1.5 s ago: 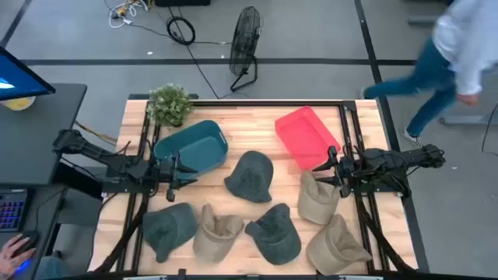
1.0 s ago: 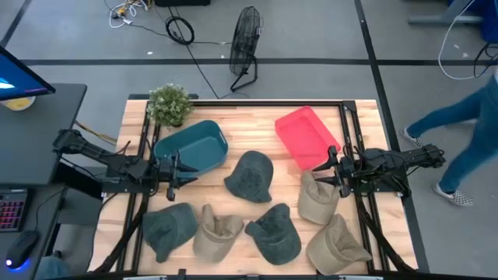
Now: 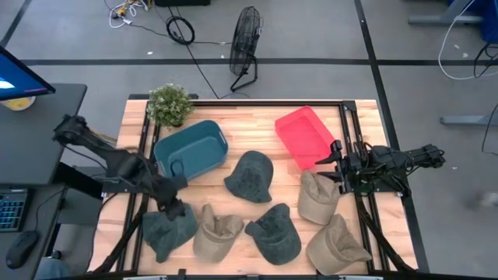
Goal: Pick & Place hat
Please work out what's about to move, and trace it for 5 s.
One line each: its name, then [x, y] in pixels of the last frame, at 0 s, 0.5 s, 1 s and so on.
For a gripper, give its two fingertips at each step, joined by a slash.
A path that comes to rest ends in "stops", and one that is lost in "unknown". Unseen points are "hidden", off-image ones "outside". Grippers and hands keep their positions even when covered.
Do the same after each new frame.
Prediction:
dark green cap: [170, 230] [170, 230] [171, 229] [181, 224] [190, 178] [195, 136] [194, 136] [194, 150] [195, 156] stops
robot's left gripper: [182, 212]/[185, 216] [169, 230]/[175, 233] [169, 235]/[175, 236] [182, 232]/[182, 232] [191, 185]/[191, 185] [199, 143]/[199, 143] [199, 145]/[199, 145] [200, 158]/[201, 158] [198, 160]/[203, 164] [220, 156]/[224, 161] [244, 167]/[245, 176]

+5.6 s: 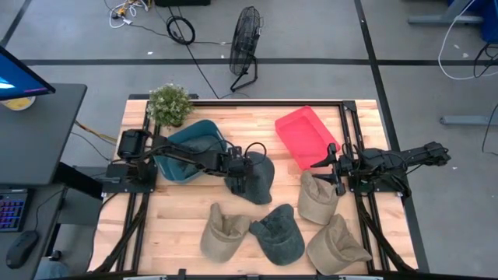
dark green cap: [251, 178] [247, 171] [221, 156] [202, 150] [198, 150] [196, 150] stops
dark green cap: [279, 234] [279, 234] [279, 234] [279, 234] [279, 234] [279, 234] [279, 234] [279, 234] [279, 231] [279, 226] [275, 208]
robot's left gripper: [245, 168]/[246, 175] [249, 164]/[249, 164] [212, 146]/[212, 146] [189, 136]/[189, 136] [202, 139]/[201, 140] [198, 136]/[197, 141] [204, 131]/[206, 141] [226, 149]/[229, 157] [230, 153]/[234, 161] [232, 153]/[236, 160] [237, 159]/[240, 166]
robot's right gripper: [312, 176]/[310, 167] [311, 177]/[310, 168] [312, 175]/[310, 167] [312, 175]/[310, 166] [312, 175]/[310, 166] [312, 174]/[310, 166] [313, 172]/[311, 163] [300, 198]/[295, 190] [291, 234]/[285, 227] [290, 234]/[288, 232] [284, 207]/[284, 207]

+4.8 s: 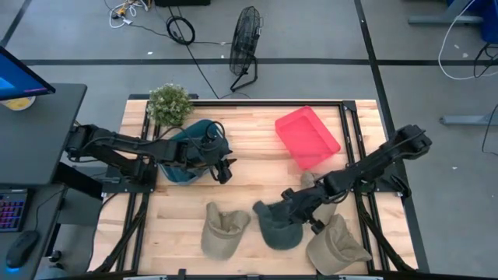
dark green cap: [279, 222] [268, 187] [262, 183] [257, 187] [254, 191] [251, 192] [249, 187] [238, 167] [215, 150] [200, 147] [202, 149]
robot's left gripper: [233, 153]/[236, 160] [239, 165]/[241, 173] [244, 160]/[246, 168] [256, 159]/[257, 167] [259, 165]/[259, 173] [260, 174]/[258, 182] [258, 178]/[258, 178] [246, 158]/[247, 158] [217, 139]/[217, 140] [196, 136]/[196, 136] [203, 130]/[203, 130]
robot's right gripper: [290, 223]/[289, 222] [277, 189]/[277, 189] [274, 184]/[274, 184] [271, 190]/[271, 190] [269, 192]/[269, 192] [265, 191]/[264, 191] [265, 192]/[262, 190] [271, 204]/[266, 199] stops

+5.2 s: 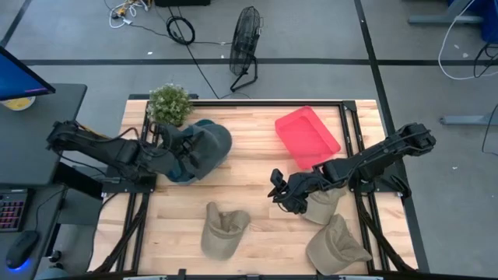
dark green cap: [205, 150] [204, 150] [203, 150] [202, 151] [198, 154] [195, 156] stops
robot's left gripper: [202, 132]/[203, 132] [200, 127]/[200, 127] [198, 132]/[198, 133] [200, 133]/[200, 133] [201, 147]/[202, 148] [181, 154]/[187, 156] [171, 154]/[177, 156] [193, 151]/[195, 152] [183, 165]/[183, 165] [195, 162]/[195, 162] [222, 167]/[224, 170]
robot's right gripper: [273, 201]/[268, 196] [273, 200]/[268, 195] [274, 200]/[270, 195] [274, 200]/[269, 195] [275, 200]/[270, 195] [277, 199]/[272, 194] [277, 199]/[272, 195] [276, 200]/[272, 194] [277, 201]/[273, 194] [279, 200]/[276, 194] [294, 201]/[292, 194]

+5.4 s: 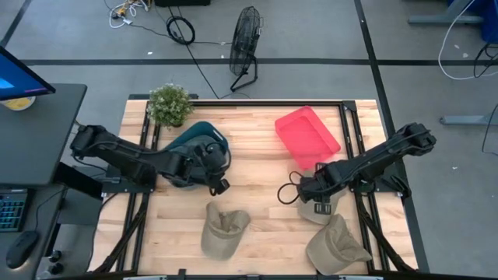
beige cap: [318, 198] [317, 197] [315, 197] [311, 184] [309, 163] [310, 136] stops
robot's right gripper: [318, 196]/[318, 189] [311, 196]/[311, 187] [308, 198]/[308, 198] [304, 199]/[304, 199] [311, 157]/[311, 157] [307, 134]/[307, 134] [306, 140]/[306, 140] [299, 139]/[297, 136] [307, 140]/[303, 130] [308, 137]/[305, 129] [308, 133]/[307, 133]

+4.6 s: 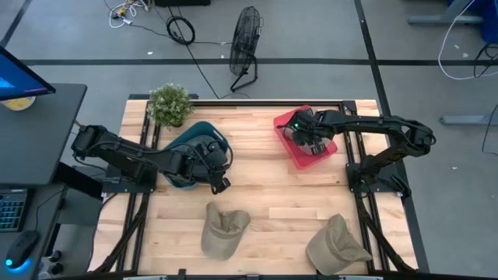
beige cap: [223, 231] [223, 231] [223, 231] [223, 231] [223, 231] [224, 231] [224, 232] [231, 224] [247, 204] [257, 189] [257, 187]
robot's left gripper: [225, 160]/[228, 165] [225, 160]/[228, 165] [225, 160]/[228, 165] [225, 160]/[228, 165] [229, 181]/[230, 186] [230, 191]/[231, 201] [223, 220]/[223, 230] [222, 229]/[221, 238] [246, 207]/[246, 207] [255, 192]/[255, 192] [255, 187]/[255, 190]
robot's right gripper: [308, 136]/[306, 130] [308, 134]/[308, 134] [301, 138]/[301, 138] [301, 140]/[300, 135] [292, 160]/[290, 150] [274, 191]/[271, 181] [274, 200]/[270, 189] [272, 200]/[269, 189] [267, 203]/[263, 192] [260, 194]/[257, 184] [262, 187]/[261, 183]

